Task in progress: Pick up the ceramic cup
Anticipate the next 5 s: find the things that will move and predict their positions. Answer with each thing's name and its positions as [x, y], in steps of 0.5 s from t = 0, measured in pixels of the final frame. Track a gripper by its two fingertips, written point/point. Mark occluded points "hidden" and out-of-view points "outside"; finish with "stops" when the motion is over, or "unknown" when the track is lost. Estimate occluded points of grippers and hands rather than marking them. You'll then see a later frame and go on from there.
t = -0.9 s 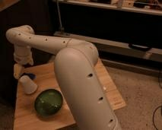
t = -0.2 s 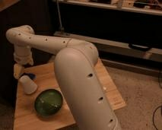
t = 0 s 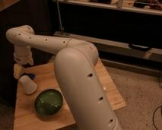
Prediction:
robot's right gripper: [16, 78]/[29, 65] [16, 78]/[29, 65] [16, 78]/[29, 65] [16, 78]/[29, 65] [17, 79]/[29, 65] [20, 78]/[32, 64] [22, 79]/[33, 65] [23, 83]/[32, 68] [23, 85]/[31, 71] [21, 86]/[29, 72] [19, 88]/[26, 74]

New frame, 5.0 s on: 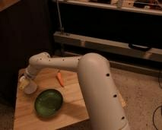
robot's right gripper: [19, 88]/[26, 74] [19, 90]/[26, 76] [20, 88]/[24, 80] [22, 84]/[23, 83] [22, 84]/[23, 83] [22, 84]/[23, 83] [23, 84]/[23, 83] [23, 84]/[23, 83] [23, 84]/[23, 83] [21, 83]/[22, 82] [20, 81]/[20, 80]

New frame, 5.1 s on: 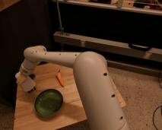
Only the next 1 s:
white ceramic cup: [26, 82] [20, 76] [19, 75]
robot's right gripper: [19, 79]/[19, 79] [13, 72]/[14, 71] [12, 71]/[13, 70]

